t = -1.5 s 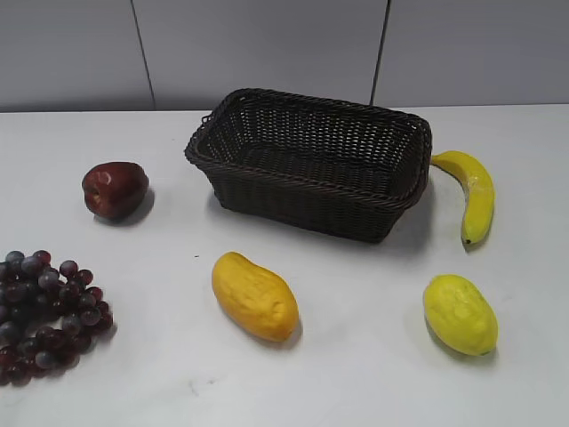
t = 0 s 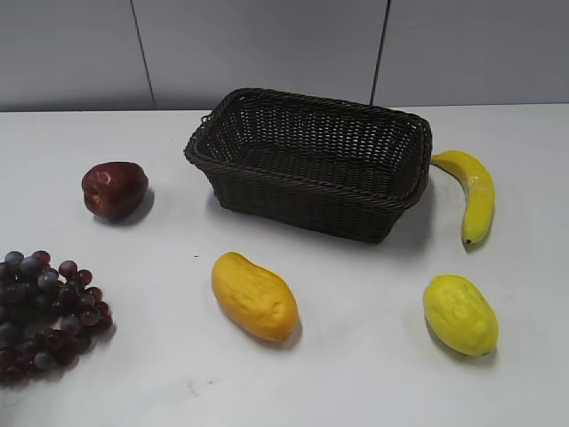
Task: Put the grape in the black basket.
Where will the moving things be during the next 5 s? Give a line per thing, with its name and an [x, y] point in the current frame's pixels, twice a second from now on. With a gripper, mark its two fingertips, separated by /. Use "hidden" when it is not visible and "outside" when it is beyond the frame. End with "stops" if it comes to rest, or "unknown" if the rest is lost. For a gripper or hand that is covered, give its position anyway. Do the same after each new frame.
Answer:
bunch of dark purple grapes: [46, 318] [46, 318] [47, 318] [47, 307] [44, 237] [64, 112] [163, 21] [240, 68] [281, 142] [298, 157] [300, 159]
robot's left gripper: outside outside [15, 222]/[24, 261] [32, 253]/[39, 280] [15, 227]/[17, 232] [7, 8]/[11, 14] outside outside [276, 95]/[289, 101] [244, 54]/[279, 67] [48, 83]/[93, 87]

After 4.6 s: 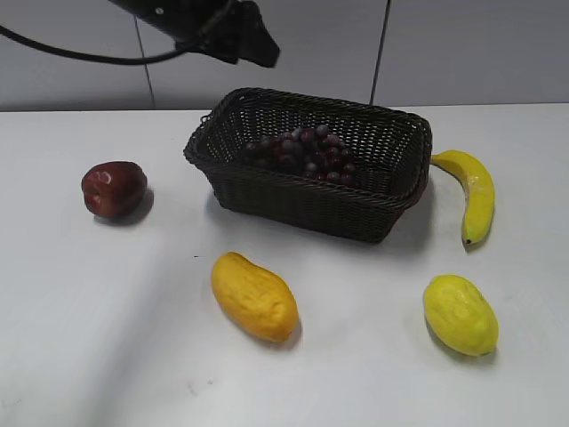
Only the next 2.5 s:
robot's left gripper: [226, 43]/[262, 55] [27, 88]/[73, 93] outside/[13, 64] outside outside outside

